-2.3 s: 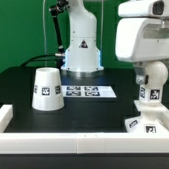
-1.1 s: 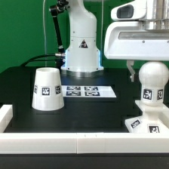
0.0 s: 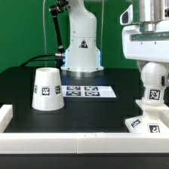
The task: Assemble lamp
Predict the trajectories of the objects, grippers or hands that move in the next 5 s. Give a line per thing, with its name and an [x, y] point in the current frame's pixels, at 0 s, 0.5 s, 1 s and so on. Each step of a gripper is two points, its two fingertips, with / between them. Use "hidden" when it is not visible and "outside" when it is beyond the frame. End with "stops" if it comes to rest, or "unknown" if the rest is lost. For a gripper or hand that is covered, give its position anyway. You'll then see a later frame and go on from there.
white lamp bulb: [155, 85] [154, 85] [153, 86] [156, 87] [158, 87] [157, 87] [157, 87] stops
white lamp base: [151, 123] [150, 123] [150, 124] [151, 125] stops
gripper: [148, 81]/[166, 85] [146, 81]/outside [142, 82]/outside [142, 83]/outside [143, 85]/[167, 81] [152, 87]/[162, 82] [167, 88]/[164, 83] [165, 88]/[158, 83] [163, 88]/[159, 83] [156, 87]/[166, 84] [149, 86]/[167, 85]

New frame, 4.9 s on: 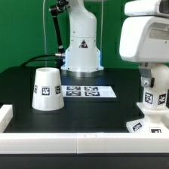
gripper: [151, 86]/[167, 85] [142, 84]/outside [138, 84]/outside [137, 84]/[166, 87] [144, 84]/[164, 88] [145, 83]/[166, 89] [138, 84]/outside [136, 86]/outside [142, 89]/outside [145, 90]/[163, 84] [154, 89]/[155, 81]

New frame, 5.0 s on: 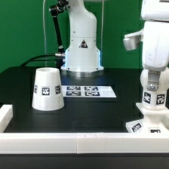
white lamp bulb: [155, 87] [155, 87] [154, 87] [155, 87] [154, 86] [149, 85] [147, 85] stops
white lamp base: [152, 126] [152, 126] [151, 126] [149, 125] [147, 124] [143, 123] stops
gripper: [154, 89]/[155, 81] [158, 88]/[152, 80] [155, 88]/[151, 81] [145, 86]/[157, 82] [142, 85]/[162, 82] [139, 83]/[164, 82] [134, 80]/[162, 79] [119, 63]/[147, 62] [119, 64]/[147, 64] [81, 62]/[110, 61] [71, 63]/[100, 61]

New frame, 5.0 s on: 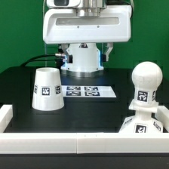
white lamp shade: [48, 90] [48, 90] [48, 90] [48, 90] [48, 90] [48, 88] [48, 88] [60, 81] [76, 73] [94, 66] [117, 61]
gripper: [71, 63]/[100, 61] [52, 63]/[80, 62] [45, 65]/[72, 65] [47, 71]/[74, 71] [49, 74]/[72, 74] [59, 74]/[62, 74] [60, 74]/[61, 74] [80, 67]/[82, 67] [96, 49]/[97, 48] [105, 43]/[107, 42] [139, 10]/[141, 10]

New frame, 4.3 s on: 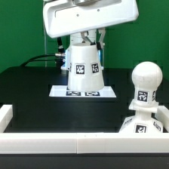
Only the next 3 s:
white lamp shade: [85, 68] [108, 63] [131, 58] [149, 58] [146, 76] [146, 82] [146, 87]
gripper: [96, 50]/[97, 50] [128, 21]/[130, 20] [152, 9]/[155, 8] [165, 35]/[167, 35] [163, 57]/[165, 57] [149, 57]/[167, 56] [135, 47]/outside

